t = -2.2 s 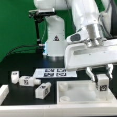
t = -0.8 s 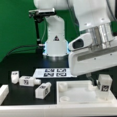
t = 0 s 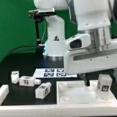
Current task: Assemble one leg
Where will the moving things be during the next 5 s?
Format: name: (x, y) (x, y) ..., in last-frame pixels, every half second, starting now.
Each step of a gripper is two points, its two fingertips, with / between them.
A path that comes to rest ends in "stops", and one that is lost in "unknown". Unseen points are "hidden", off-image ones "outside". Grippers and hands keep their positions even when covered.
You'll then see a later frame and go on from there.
white table leg with markers: (104, 86) (104, 86) (102, 86) (101, 86) (103, 85) (104, 86) (104, 87) (104, 87) (101, 87) stops
gripper: (90, 86)/(112, 82) (90, 86)/(112, 83) (97, 85)/(107, 84) (97, 83)/(106, 84) (104, 83)/(108, 85) (100, 82)/(112, 84) (97, 82)/outside (93, 85)/(113, 84) (97, 85)/(107, 85) (101, 84)/(106, 86) (97, 83)/(112, 86)

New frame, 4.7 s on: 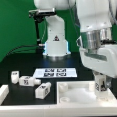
gripper: (101, 84)/(107, 87) (93, 84)/(113, 85) (92, 85)/(113, 83) (97, 85)/(109, 84) (100, 84)/(108, 86) (99, 84)/(107, 86) (89, 86)/(111, 85) (90, 86)/(109, 82) (95, 85)/(105, 84) (98, 84)/(106, 86) (100, 83)/(107, 86)

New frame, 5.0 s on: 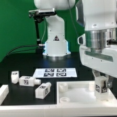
gripper: (100, 83)/(107, 86) (94, 83)/(114, 86) (93, 83)/(115, 85) (94, 83)/(116, 84) (94, 85)/(113, 82) (94, 85)/(107, 84) (97, 84)/(107, 85) (98, 83)/(105, 86) (95, 82)/(110, 86) (93, 82)/(114, 84) (93, 83)/(115, 84)

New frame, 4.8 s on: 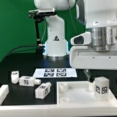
gripper: (94, 83)/(115, 84) (93, 84)/(115, 84) (93, 86)/(113, 83) (98, 85)/(108, 84) (99, 84)/(107, 86) (98, 84)/(107, 87) (87, 84)/(109, 85) (88, 86)/(108, 84) (90, 87)/(105, 83) (95, 85)/(104, 85) (99, 84)/(107, 86)

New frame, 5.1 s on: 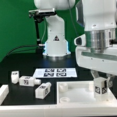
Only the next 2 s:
gripper: (100, 84)/(107, 86) (101, 84)/(107, 86) (106, 85)/(106, 88) (107, 85)/(106, 88) (111, 68)/(112, 73)

